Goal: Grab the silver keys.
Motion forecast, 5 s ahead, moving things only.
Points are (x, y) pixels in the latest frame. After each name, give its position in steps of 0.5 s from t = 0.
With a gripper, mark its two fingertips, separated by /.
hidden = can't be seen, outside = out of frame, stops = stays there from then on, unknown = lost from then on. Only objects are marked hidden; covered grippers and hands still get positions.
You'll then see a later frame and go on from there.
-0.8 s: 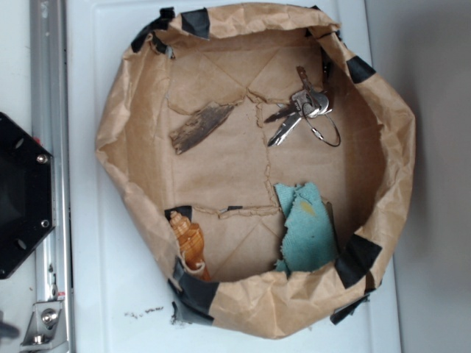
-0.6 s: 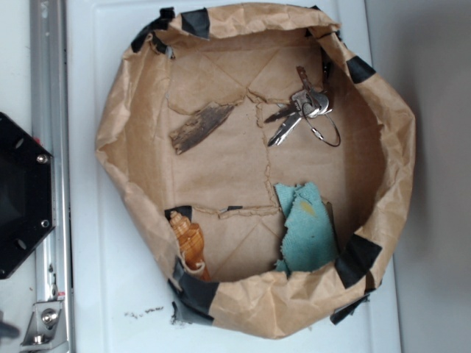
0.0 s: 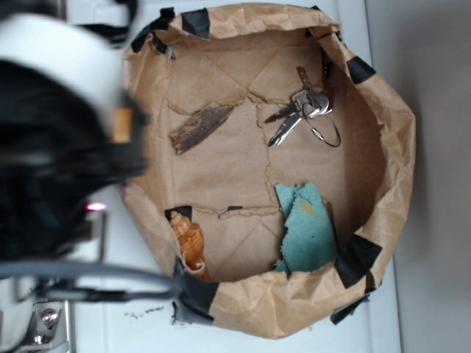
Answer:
robot's right gripper: (91, 132)/(79, 243) (219, 105)/(181, 197) (221, 104)/(183, 196) (294, 89)/(252, 162) (283, 99)/(238, 161) (286, 98)/(242, 158) (304, 104)/(258, 159) (326, 107)/(277, 158) (329, 112)/(280, 162) (329, 113)/(282, 160) (327, 116)/(289, 156)

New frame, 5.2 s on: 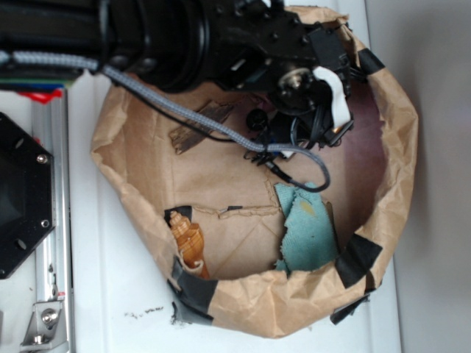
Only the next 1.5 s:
robot's right gripper: (325, 118)/(296, 149) (328, 120)/(316, 134) (321, 121)/(309, 135) (248, 143)/(231, 157)

